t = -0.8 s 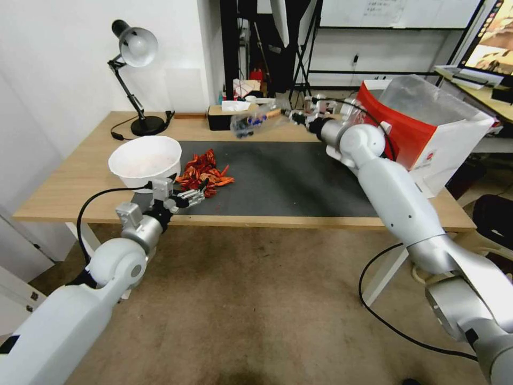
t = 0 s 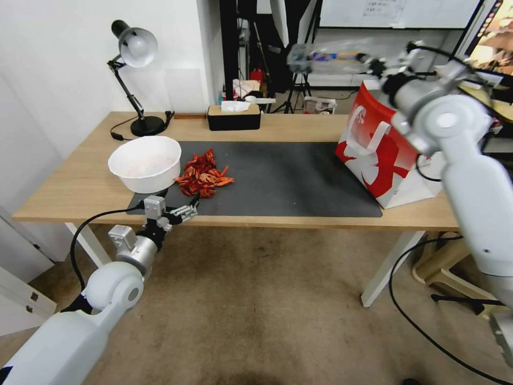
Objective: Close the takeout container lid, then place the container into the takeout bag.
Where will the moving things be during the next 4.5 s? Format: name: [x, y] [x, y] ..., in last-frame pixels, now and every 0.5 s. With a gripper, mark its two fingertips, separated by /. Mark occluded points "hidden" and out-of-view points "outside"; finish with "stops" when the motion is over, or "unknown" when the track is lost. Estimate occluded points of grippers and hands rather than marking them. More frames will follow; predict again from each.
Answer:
clear plastic utensil packet: [330, 58] [388, 72] [445, 87] hidden hidden hidden hidden hidden hidden hidden
robot's left gripper: [169, 190]/[200, 193] [166, 196]/[198, 198] [168, 201]/[200, 204] [168, 201]/[200, 203] [167, 201]/[199, 203] [166, 203]/[198, 206] [164, 213]/[196, 216] [160, 224]/[192, 227] stops
robot's right gripper: [366, 53]/[365, 52] [487, 51]/[486, 50] [487, 87]/[486, 86] [469, 108]/[454, 95] [444, 84]/[406, 79] [420, 147]/[378, 152] [397, 211]/[357, 213] [377, 229]/[340, 230] stops

